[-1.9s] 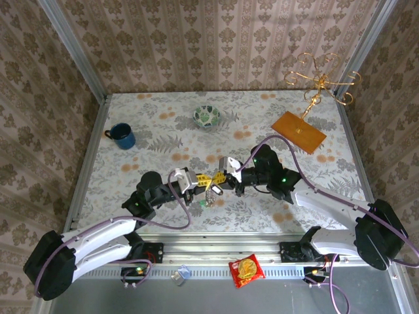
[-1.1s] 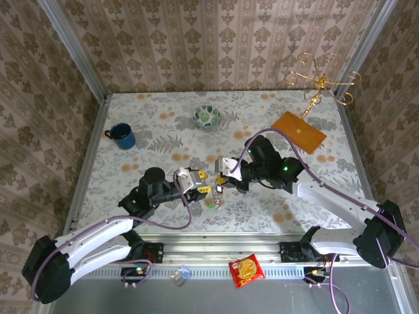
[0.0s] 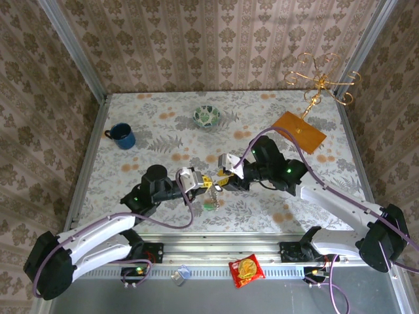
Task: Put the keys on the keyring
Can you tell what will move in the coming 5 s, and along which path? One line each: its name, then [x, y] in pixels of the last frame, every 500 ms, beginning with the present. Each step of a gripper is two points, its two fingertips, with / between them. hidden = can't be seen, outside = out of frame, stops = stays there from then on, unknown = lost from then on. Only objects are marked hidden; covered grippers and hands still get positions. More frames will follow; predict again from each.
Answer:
robot's right gripper: [218, 183]/[219, 175] [217, 185]/[218, 178] [218, 186]/[219, 179] [218, 185]/[218, 183] [217, 187]/[217, 186] [221, 185]/[222, 179] [218, 182]/[219, 176] [215, 183]/[216, 178] [215, 181]/[215, 180] stops

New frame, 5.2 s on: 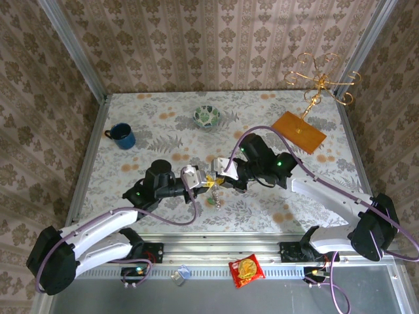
robot's right gripper: [217, 182]/[217, 181] [221, 191]/[221, 184] [217, 189]/[218, 184] [215, 186]/[215, 186] [220, 186]/[221, 179] [215, 182]/[216, 177] [216, 183]/[216, 182] [217, 183]/[217, 183] [216, 185]/[215, 181] [220, 188]/[221, 181] [219, 187]/[219, 181]

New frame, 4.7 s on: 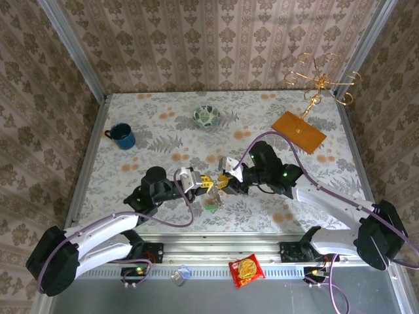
key with green tag: [211, 208] [208, 208] [204, 207] [204, 203] [211, 204] [208, 204] [212, 207] [213, 206] [210, 206] stops
robot's right gripper: [218, 186]/[219, 180] [217, 187]/[217, 186] [217, 190]/[217, 186] [222, 186]/[223, 178] [219, 184]/[220, 177] [216, 183]/[216, 181] [215, 183]/[216, 178] [218, 183]/[218, 177] [216, 184]/[217, 177] [219, 197]/[220, 189] [214, 189]/[215, 184]

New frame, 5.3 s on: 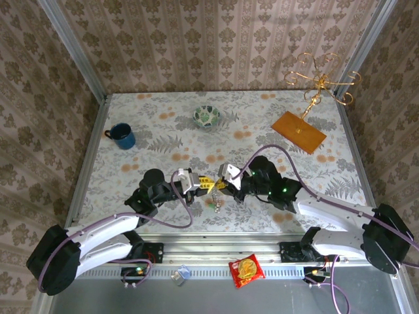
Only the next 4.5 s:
metal keyring plate with rings: [215, 194] [217, 194] [217, 193] [192, 197] [177, 195] [194, 182] [205, 182] [213, 182] stops
key with black tag: [217, 186] [222, 187] [224, 185] [202, 185] [194, 182] [217, 177] [231, 176] [242, 176] stops
key with green tag: [212, 206] [209, 205] [219, 210] [192, 221] [172, 219] [186, 201] [189, 199] stops
robot's left gripper: [214, 183]/[214, 183] [213, 184]/[213, 184] [207, 171]/[213, 186] [141, 151]/[161, 154] [115, 161]/[134, 155] [123, 162]/[142, 158] [120, 162]/[146, 157] [120, 160]/[145, 157] [126, 153]/[149, 153] [124, 150]/[147, 149]
robot's right gripper: [217, 185]/[217, 184] [222, 185]/[222, 184] [223, 183]/[223, 183] [200, 187]/[200, 186] [184, 181]/[185, 180] [221, 175]/[221, 174] [240, 178]/[241, 173] [265, 153]/[274, 148] [280, 148]/[289, 147] [282, 145]/[295, 144]

